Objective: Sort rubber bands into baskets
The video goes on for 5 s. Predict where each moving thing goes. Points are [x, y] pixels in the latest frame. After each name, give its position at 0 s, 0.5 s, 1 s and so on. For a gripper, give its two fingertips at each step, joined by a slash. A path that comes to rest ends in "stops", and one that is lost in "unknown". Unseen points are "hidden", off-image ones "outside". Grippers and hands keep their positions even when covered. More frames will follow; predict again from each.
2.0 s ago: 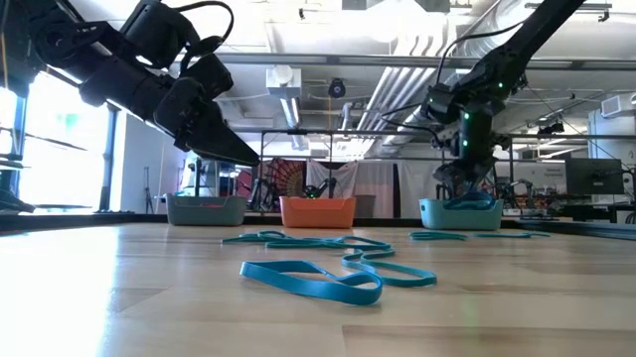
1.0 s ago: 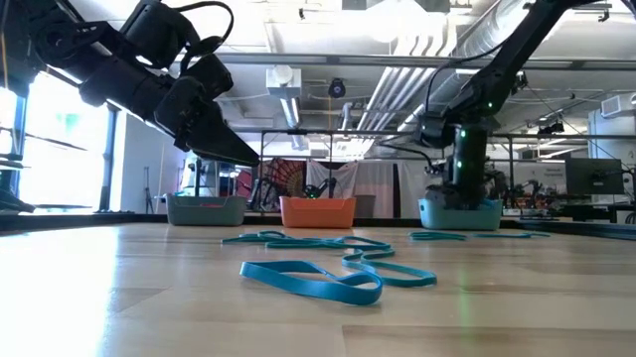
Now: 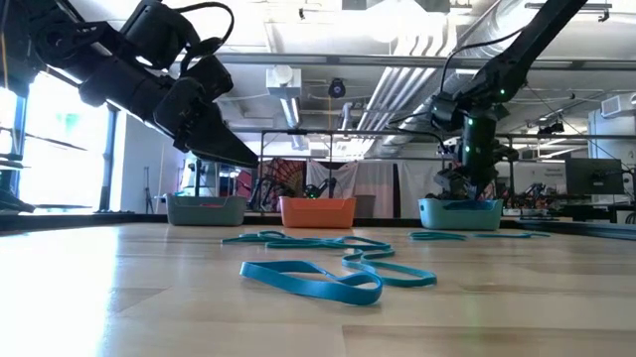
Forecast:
thin teal rubber band: [258, 237] [258, 237] [258, 237] [258, 237] [257, 234] [256, 230] [259, 211] [269, 174] [284, 161] [305, 176] [383, 173]
robot's left gripper: [258, 166]/[257, 162] [258, 166]/[257, 162] [228, 197]/[223, 196] [243, 206]/[235, 210] [248, 233]/[242, 239] [252, 240]/[251, 241] [268, 171]/[268, 171] [296, 111]/[296, 111] [304, 88]/[304, 87] [298, 93]/[300, 84] [280, 110]/[280, 100]
robot's right gripper: [473, 200]/[473, 200] [474, 210]/[474, 210] [460, 183]/[460, 183] [423, 175]/[424, 174] [398, 161]/[403, 161] [385, 150]/[387, 153] [332, 159]/[336, 164] [292, 145]/[298, 154] [282, 128]/[286, 134] [289, 134]/[289, 134] [378, 127]/[378, 127]

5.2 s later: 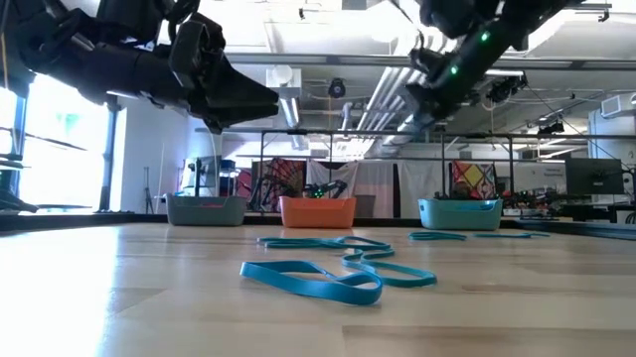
thin teal rubber band: [419, 171] [439, 182] [447, 190] [454, 199] [462, 203] hidden hidden hidden hidden hidden hidden
thin teal rubber band: [438, 236] [438, 236] [438, 236] [438, 236] [438, 236] [438, 236] [438, 236] [438, 236] [438, 229] [442, 208] [451, 171]
robot's left gripper: [280, 110]/[280, 100] [279, 114]/[279, 105] [279, 115]/[279, 105] [279, 115]/[279, 105] [279, 115]/[279, 105] [277, 121]/[277, 111] [277, 122]/[277, 113] stops
robot's right gripper: [410, 131]/[410, 131] [446, 144]/[446, 144] [439, 180]/[440, 180] [446, 203]/[458, 203] [450, 197]/[462, 197] [443, 182]/[453, 182] [430, 180]/[432, 183] [439, 216]/[439, 215] [443, 239]/[442, 238] [440, 192]/[440, 192] [452, 148]/[452, 148]

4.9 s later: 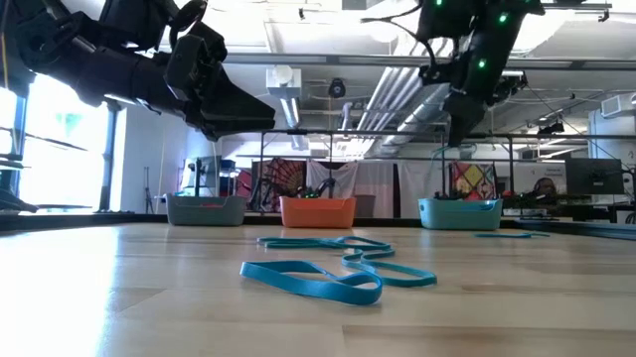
thin teal rubber band: [452, 168] [446, 182] [447, 206] hidden hidden hidden hidden hidden hidden hidden hidden
thin teal rubber band: [328, 242] [328, 242] [328, 242] [328, 242] [328, 242] [328, 242] [328, 242] [324, 225] [402, 182] [427, 171] [443, 182]
robot's left gripper: [276, 125]/[276, 116] [276, 125]/[276, 116] [276, 125]/[276, 116] [276, 125]/[276, 116] [270, 141]/[270, 134] [265, 153]/[263, 148] [263, 155]/[262, 149] [262, 157]/[260, 151] [261, 158]/[259, 152] [259, 163]/[257, 158] [259, 163]/[257, 158]
robot's right gripper: [451, 147]/[451, 147] [441, 167]/[441, 167] [446, 208]/[446, 208] [438, 198]/[447, 194] [402, 189]/[409, 190] [356, 192]/[364, 200] [357, 244]/[364, 244] [364, 239]/[365, 239] [392, 133]/[392, 133] [432, 129]/[432, 129] [446, 151]/[446, 151]

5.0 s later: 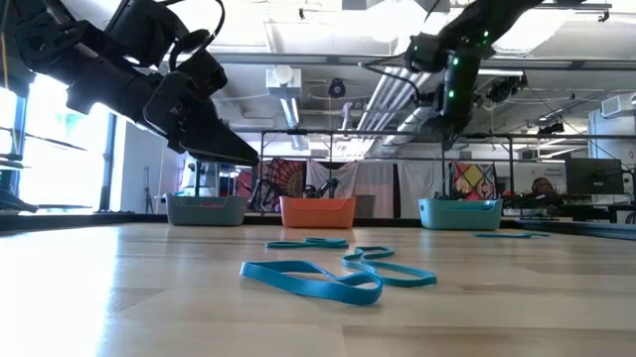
thin teal rubber band: [443, 182] [447, 197] [445, 205] hidden hidden hidden hidden hidden hidden hidden hidden
thin teal rubber band: [307, 243] [307, 243] [307, 243] [307, 243] [307, 243] [307, 243] [307, 243] [307, 243] [309, 236] [318, 198] [327, 161]
robot's left gripper: [259, 163]/[257, 158] [259, 163]/[257, 158] [258, 164]/[257, 159] [266, 160]/[264, 156] [279, 192]/[276, 193] [291, 224]/[287, 227] [314, 229]/[306, 235] [315, 241]/[309, 245] [316, 223]/[316, 223] [328, 132]/[328, 132] [327, 103]/[327, 103]
robot's right gripper: [446, 151]/[446, 151] [443, 184]/[443, 184] [443, 208]/[445, 206] [432, 188]/[440, 182] [409, 154]/[412, 154] [377, 164]/[377, 164] [356, 143]/[356, 144] [356, 139]/[356, 139] [361, 136]/[361, 136] [367, 131]/[372, 138] [357, 114]/[363, 124]

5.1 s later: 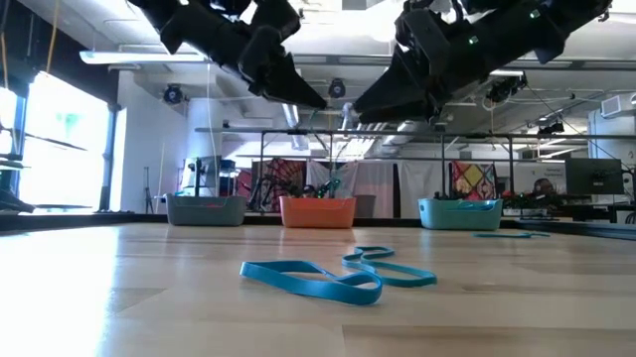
thin teal rubber band: [329, 154] [333, 138] [348, 130] [371, 131] [394, 132] [438, 157] [448, 182] [454, 197] [452, 199] [451, 203] hidden
robot's left gripper: [325, 106]/[325, 106] [333, 91]/[333, 91] [340, 73]/[340, 73] [340, 72]/[340, 71] [335, 89]/[337, 82] [323, 105]/[325, 96] [323, 106]/[324, 96] [320, 112]/[321, 104] [318, 119]/[318, 110] stops
robot's right gripper: [355, 110]/[361, 120] [348, 97]/[354, 108] [349, 100]/[352, 103] [350, 99]/[350, 100] [391, 89]/[391, 89] [437, 116]/[437, 116] [444, 164]/[444, 164] [447, 191]/[448, 191] [458, 199]/[467, 197] [437, 203]/[438, 203] [456, 224]/[456, 224]

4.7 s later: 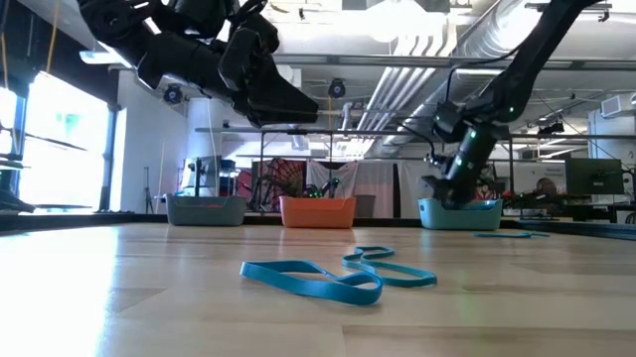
wide blue rubber band: [312, 282] [312, 282] [312, 282] [312, 282] [312, 282] [312, 282] [312, 282] [312, 282] [312, 282] [321, 277] [349, 221]
robot's left gripper: [318, 119]/[318, 110] [318, 119]/[319, 110] [314, 126]/[315, 118] [301, 147]/[299, 141] [282, 148]/[270, 142] [227, 131]/[193, 119] [238, 162]/[200, 156] [270, 226]/[234, 233] [280, 231]/[241, 233] [295, 281]/[271, 290] [327, 201]/[326, 201]
robot's right gripper: [442, 218]/[442, 218] [456, 216]/[456, 216] [448, 197]/[448, 197] [440, 171]/[440, 171] [414, 137]/[414, 137] [406, 126]/[406, 126] [402, 119]/[402, 119] [401, 118]/[401, 118] [400, 117]/[400, 117] [400, 116]/[400, 116] [399, 109]/[399, 110]

